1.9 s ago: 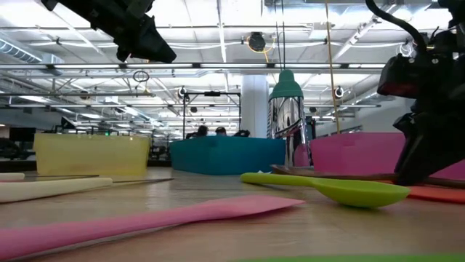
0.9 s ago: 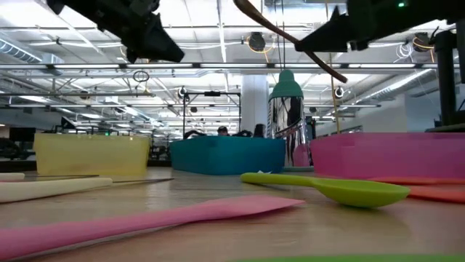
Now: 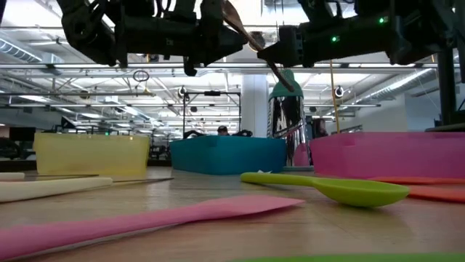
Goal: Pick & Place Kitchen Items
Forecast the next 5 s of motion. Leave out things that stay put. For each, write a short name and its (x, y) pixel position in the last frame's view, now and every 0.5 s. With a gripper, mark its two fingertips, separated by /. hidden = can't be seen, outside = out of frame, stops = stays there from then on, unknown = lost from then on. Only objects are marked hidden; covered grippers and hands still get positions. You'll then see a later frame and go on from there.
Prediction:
wooden spoon: (255, 44) (235, 51) (237, 48) (233, 48) (229, 48) (185, 72) (141, 96) hidden hidden hidden hidden
robot's left gripper: (242, 43)/(246, 38) (240, 46)/(245, 41) (238, 48)/(243, 44) (240, 48)/(241, 46) (231, 45)/(232, 44) (178, 53)/(179, 52) (140, 95)/(141, 95) (137, 132)/(138, 131) (120, 160)/(123, 158) (114, 167)/(121, 164) (123, 145)/(130, 141)
robot's right gripper: (258, 57)/(261, 57) (241, 70)/(242, 69) (241, 60)/(243, 60) (238, 62)/(241, 61) (245, 64)/(254, 60) (255, 60)/(263, 56) (257, 65)/(264, 61) stops

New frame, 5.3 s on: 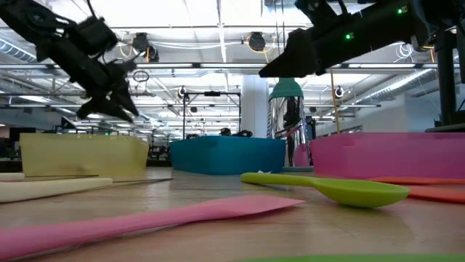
lime green spoon: (328, 188) (328, 188) (328, 188) (328, 188) (327, 188) (319, 186) (311, 185) (305, 183) (303, 183) (295, 181) (283, 164)
robot's left gripper: (133, 120)/(139, 115) (165, 60)/(166, 51) (170, 36)/(170, 27) (173, 45)/(172, 36) (175, 53)/(175, 45) (175, 54)/(175, 45) (172, 58)/(172, 50) (176, 77)/(174, 72) (187, 70)/(184, 64) (197, 65)/(194, 57) (196, 76)/(190, 69)
robot's right gripper: (259, 75)/(266, 74) (255, 74)/(258, 78) (260, 57)/(264, 66) (292, 144)/(296, 150) (279, 154)/(286, 163) (262, 197)/(271, 200) (275, 194)/(276, 194) (269, 187)/(270, 186) (276, 199)/(279, 197) (289, 208)/(289, 205) (270, 169)/(270, 167)

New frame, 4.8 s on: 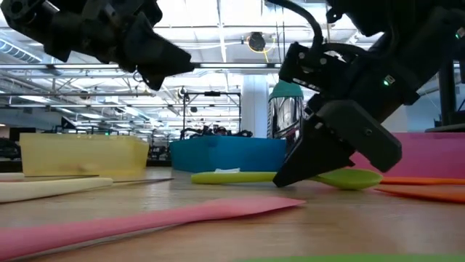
lime green spoon: (289, 178) (272, 155) (255, 150) (244, 142) (239, 140) (223, 128) (204, 113) (184, 97) hidden hidden hidden
robot's left gripper: (194, 65)/(190, 57) (218, 84)/(211, 77) (242, 127)/(235, 125) (233, 138)/(230, 138) (230, 140)/(229, 140) (229, 141)/(228, 141) (226, 144)/(226, 144) (193, 108)/(194, 107) (135, 72)/(137, 72) (99, 127)/(102, 128) (91, 144)/(97, 145)
robot's right gripper: (279, 189)/(279, 187) (262, 163)/(262, 162) (247, 157)/(247, 156) (235, 146)/(236, 146) (231, 144)/(232, 143) (230, 144)/(231, 142) (229, 144)/(230, 139) (250, 82)/(251, 83) (263, 78)/(263, 80) (267, 83)/(267, 84) (267, 83)/(267, 84)

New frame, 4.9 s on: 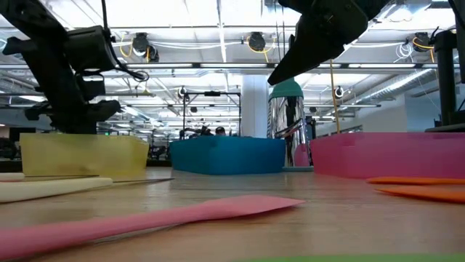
cream-handled knife: (76, 186) (76, 186) (76, 186) (76, 186) (76, 186) (76, 186) (78, 186) (80, 185) (86, 184) (116, 168) (174, 110)
robot's left gripper: (91, 144)/(97, 145) (91, 144)/(97, 145) (120, 118)/(125, 117) (144, 85)/(148, 82) (151, 78)/(152, 71) (127, 120)/(127, 114) (101, 167)/(98, 161) (93, 194)/(88, 192) (90, 197)/(89, 198) (137, 176)/(139, 176) (192, 100)/(194, 99)

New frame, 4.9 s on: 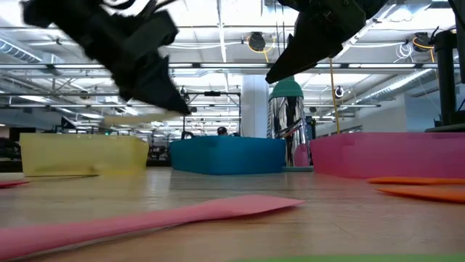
cream-handled knife: (169, 115) (193, 89) (199, 127) hidden hidden hidden hidden hidden hidden hidden hidden
robot's left gripper: (187, 114)/(188, 113) (208, 88)/(207, 88) (205, 129)/(204, 130) (212, 155)/(210, 156) (213, 154)/(211, 155) (216, 151)/(211, 156) (224, 125)/(220, 131) (206, 64)/(206, 65) (174, 72)/(173, 69) (147, 66)/(148, 58) (82, 110)/(87, 105)
robot's right gripper: (265, 80)/(265, 83) (263, 85)/(264, 88) (264, 88)/(264, 91) (262, 88)/(263, 91) (267, 98)/(268, 101) stops

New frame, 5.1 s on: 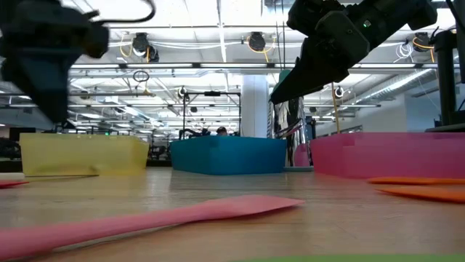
cream-handled knife: (33, 176) (33, 176) (33, 176) (34, 176) (38, 175) (43, 175) (44, 175) (44, 175) (51, 159) (93, 89) (161, 66)
robot's left gripper: (61, 123)/(66, 119) outside/(4, 156) outside/(9, 168) outside/(8, 180) (18, 178)/(21, 177) (22, 177)/(24, 177) (22, 177)/(24, 178) (21, 180)/(23, 181) (21, 181)/(22, 182) (116, 82)/(115, 81) (167, 62)/(166, 62)
robot's right gripper: (269, 101)/(270, 103) (269, 101)/(270, 103) (269, 101)/(270, 103) (268, 100)/(269, 102) (268, 100)/(269, 102) (268, 100)/(269, 102) (268, 100)/(269, 102) (268, 100)/(269, 102) (268, 100)/(269, 102) (268, 99)/(269, 102) (286, 102)/(282, 104)

